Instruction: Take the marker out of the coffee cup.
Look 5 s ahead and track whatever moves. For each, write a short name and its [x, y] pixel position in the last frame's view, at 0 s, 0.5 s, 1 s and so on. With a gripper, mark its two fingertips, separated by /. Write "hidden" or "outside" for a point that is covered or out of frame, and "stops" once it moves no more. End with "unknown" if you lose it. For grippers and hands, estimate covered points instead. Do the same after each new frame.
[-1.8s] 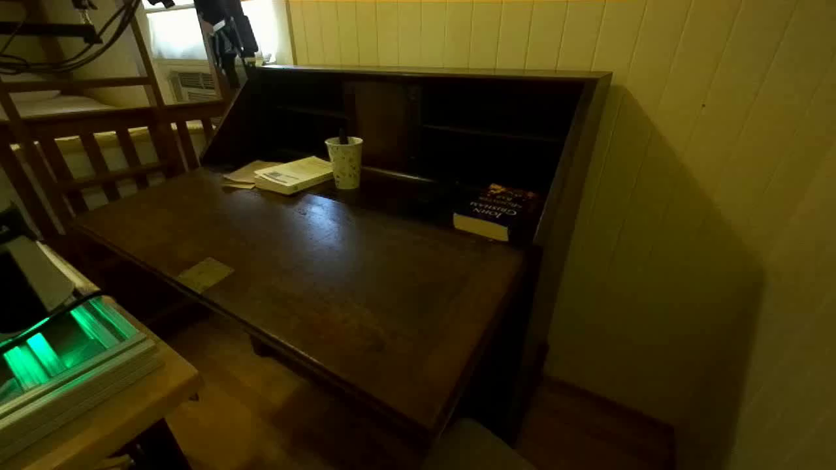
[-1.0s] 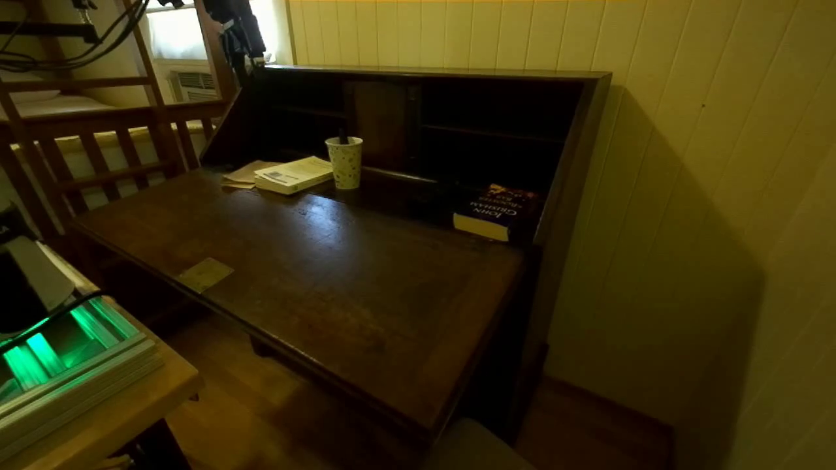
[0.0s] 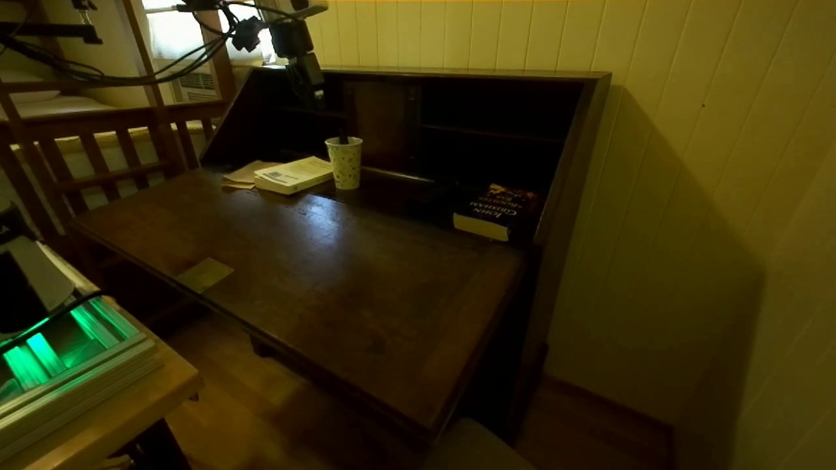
gripper: [324, 108]/[313, 109] [343, 116]/[332, 117] [348, 120]/[339, 120] [344, 123]/[337, 122] [348, 126]/[340, 125] [348, 132]/[341, 130] stops

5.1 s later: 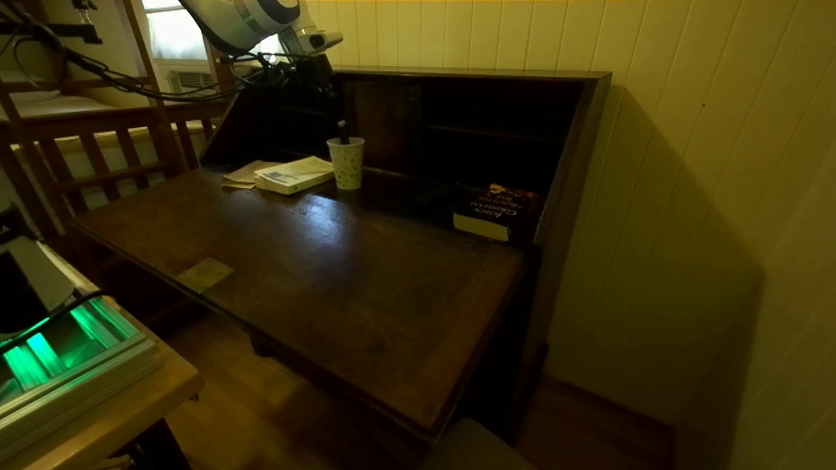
marker with dark cap: [349, 153] [349, 149] [348, 137] [345, 111] [340, 95] [341, 92] [351, 93] [357, 107] [360, 113] [362, 118] [364, 123]
gripper: [347, 133]/[345, 132] [347, 131]/[345, 130] [347, 116]/[346, 116] [343, 88]/[341, 87] [333, 66]/[331, 66] [335, 62]/[331, 63] [343, 66]/[338, 67] [349, 81]/[342, 82] [353, 95]/[346, 97] stops

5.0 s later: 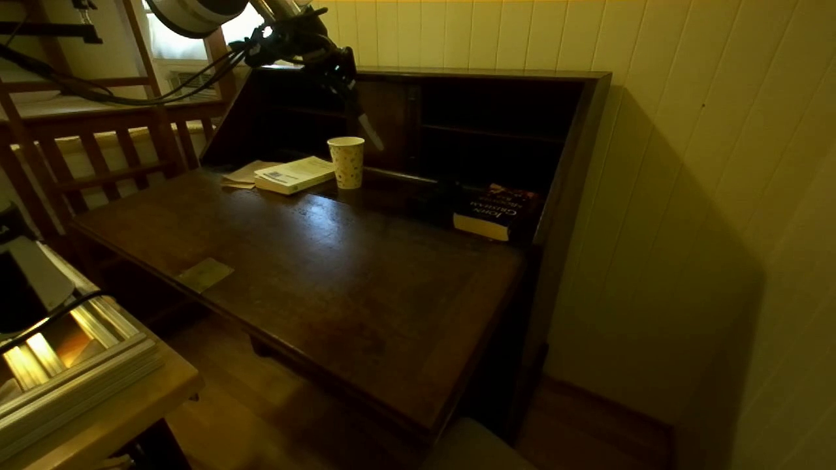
marker with dark cap: [364, 123] [370, 126] [372, 132] [391, 133] [409, 137] [417, 142] [420, 147] [423, 151] [426, 157] [431, 164] [436, 170]
gripper: [356, 96]/[349, 98] [360, 101]/[353, 102] [362, 107]/[355, 109] [382, 106]/[375, 108] [397, 117]/[389, 119] [407, 123]/[399, 124] [409, 126]/[401, 127] [412, 131]/[404, 132] [416, 136]/[408, 137] [419, 142]/[410, 143] [418, 154]/[410, 154]

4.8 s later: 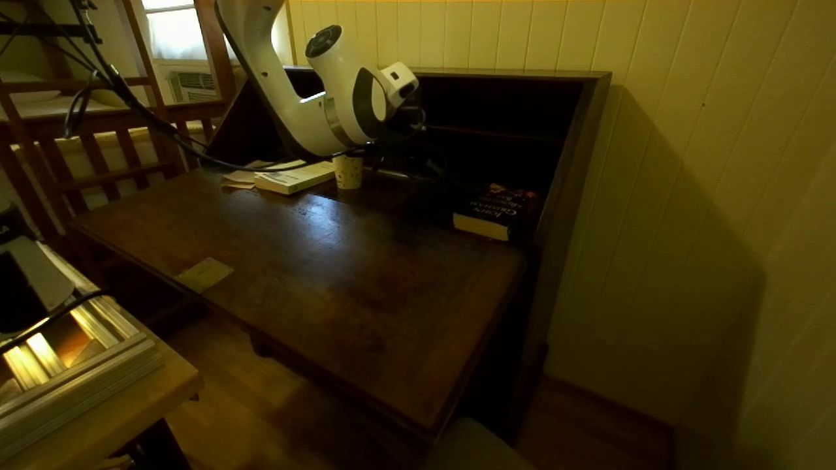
marker with dark cap: [434, 168] [439, 173] [445, 177] [448, 178] stops
gripper: [419, 149]/[411, 149] [421, 160]/[413, 160] [433, 161]/[425, 161] [438, 161]/[430, 161] [436, 162]/[428, 162] [437, 161]/[429, 162] [437, 160]/[430, 161] [440, 160]/[432, 160] [441, 162]/[434, 163] [443, 162]/[436, 163] [453, 161]/[435, 162]

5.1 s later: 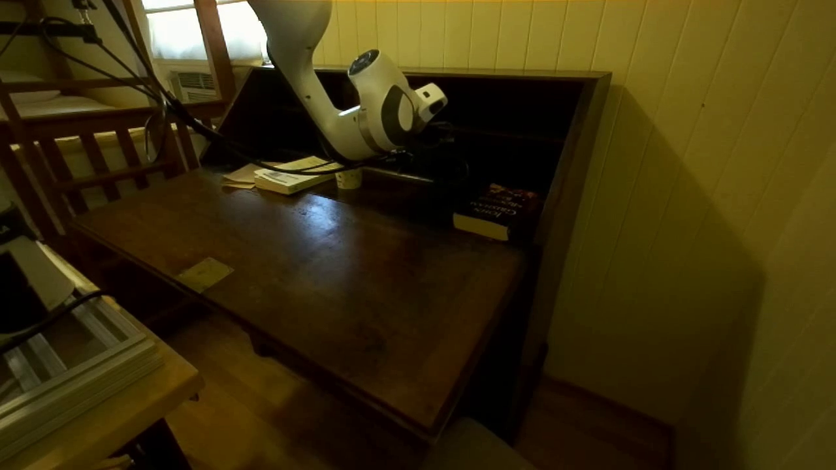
gripper: [454, 162]/[435, 163] [457, 163]/[430, 163] [455, 161]/[428, 161] [448, 157]/[425, 156] [445, 151]/[435, 151] [442, 152]/[442, 153] [433, 152]/[433, 152] [425, 142]/[424, 142] [406, 137]/[406, 137] [398, 129]/[390, 130] [396, 116]/[374, 121]

